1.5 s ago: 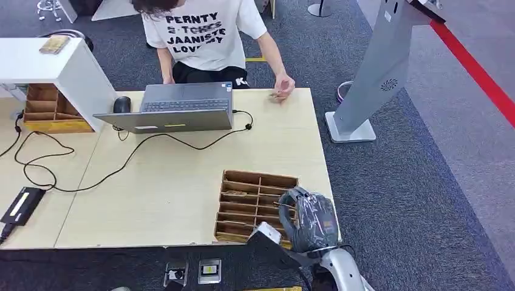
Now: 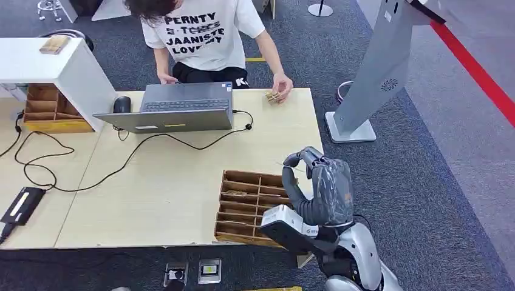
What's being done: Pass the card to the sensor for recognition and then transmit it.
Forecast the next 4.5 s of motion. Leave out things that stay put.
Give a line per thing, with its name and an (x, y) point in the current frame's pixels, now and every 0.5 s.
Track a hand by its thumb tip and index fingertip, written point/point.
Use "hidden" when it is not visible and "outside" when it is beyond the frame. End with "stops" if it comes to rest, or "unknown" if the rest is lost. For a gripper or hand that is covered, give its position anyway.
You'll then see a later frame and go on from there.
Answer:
thin tan card: (291, 167) (266, 141) (239, 123) (225, 112) (220, 106) (218, 102) (222, 102) (251, 95) (273, 97) (275, 103)
right robot hand: (287, 167)/(287, 163) (262, 141)/(262, 137) (239, 125)/(239, 120) (223, 114)/(224, 109) (217, 107)/(218, 103) (216, 104)/(216, 99) (218, 105)/(218, 96) (221, 114)/(221, 77) (225, 138)/(224, 81) (246, 167)/(245, 112)
human hand on the left: (176, 80)/(171, 84) (175, 78)/(170, 84) (175, 77)/(171, 83) (175, 78)/(170, 84) (171, 79)/(166, 86) (171, 74)/(168, 82) (176, 69)/(173, 79) (180, 68)/(176, 77) (177, 64)/(173, 73) (167, 61)/(163, 70)
human hand on the right: (274, 92)/(278, 100) (274, 92)/(277, 100) (274, 92)/(278, 99) (274, 93)/(277, 99) (272, 95)/(277, 102) (242, 89)/(250, 96) (223, 88)/(229, 93) (248, 89)/(256, 95) (272, 91)/(278, 98) (277, 96)/(282, 102)

